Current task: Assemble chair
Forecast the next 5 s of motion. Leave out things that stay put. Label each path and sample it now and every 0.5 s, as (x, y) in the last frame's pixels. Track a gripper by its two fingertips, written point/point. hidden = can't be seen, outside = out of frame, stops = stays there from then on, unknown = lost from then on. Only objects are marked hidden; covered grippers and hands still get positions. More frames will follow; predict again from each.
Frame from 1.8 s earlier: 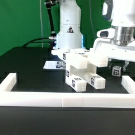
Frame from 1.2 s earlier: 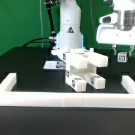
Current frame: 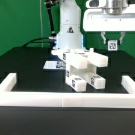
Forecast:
white cube nut with markers: (113, 45) (106, 42) (99, 40) (95, 39) (93, 41) (92, 44) (92, 46) stops
gripper: (109, 44)/(117, 44) (98, 37)/(107, 37) (94, 37)/(103, 37) (90, 38)/(99, 38) (88, 40)/(97, 40) (87, 43)/(96, 44) (87, 44)/(96, 45) stops

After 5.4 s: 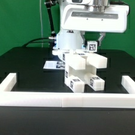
gripper: (87, 45)/(96, 45) (87, 45)/(96, 46) (88, 45)/(97, 46) (89, 45)/(97, 46) (87, 45)/(99, 47) (84, 45)/(103, 47) (85, 45)/(106, 46) (86, 45)/(105, 45) (82, 45)/(100, 44) (84, 45)/(100, 44) (89, 44)/(96, 44)

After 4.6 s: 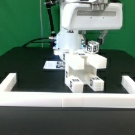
gripper: (85, 45)/(100, 44) (89, 44)/(96, 44) (87, 44)/(96, 44) (87, 44)/(96, 45) (87, 44)/(96, 45) (89, 45)/(97, 45) (90, 45)/(96, 45) (92, 45)/(95, 45) (92, 45)/(103, 45) (90, 45)/(105, 45) (85, 45)/(105, 44)

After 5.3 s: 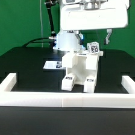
white cube nut with markers: (93, 48) (93, 48) (93, 48) (94, 48) (94, 48) (94, 49) (94, 49) (95, 49) stops
white chair assembly: (81, 69) (81, 69) (81, 69) (82, 69) (83, 69) (83, 69) (83, 69) (84, 70) stops
gripper: (83, 45)/(104, 44) (84, 45)/(104, 45) (87, 45)/(100, 45) (89, 45)/(98, 45) (90, 45)/(99, 45) (91, 45)/(99, 45) (91, 45)/(98, 45) (93, 46)/(98, 46) (94, 46)/(98, 46) (94, 46)/(96, 46) (93, 47)/(98, 47)

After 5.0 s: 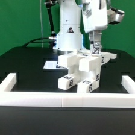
gripper: (93, 47)/(98, 47) (91, 47)/(103, 47) (88, 47)/(107, 47) (86, 47)/(107, 47) (85, 47)/(107, 47) (91, 47)/(100, 47) (90, 47)/(100, 47) (91, 47)/(99, 48) (92, 48)/(100, 48) (93, 48)/(98, 48) (92, 48)/(97, 48)

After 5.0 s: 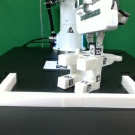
gripper: (92, 48)/(97, 48) (90, 48)/(106, 48) (88, 48)/(107, 48) (84, 46)/(107, 46) (85, 45)/(107, 45) (85, 47)/(107, 46) (85, 50)/(108, 49) (90, 49)/(103, 49) (91, 49)/(101, 49) (91, 49)/(100, 49) (90, 49)/(99, 50)

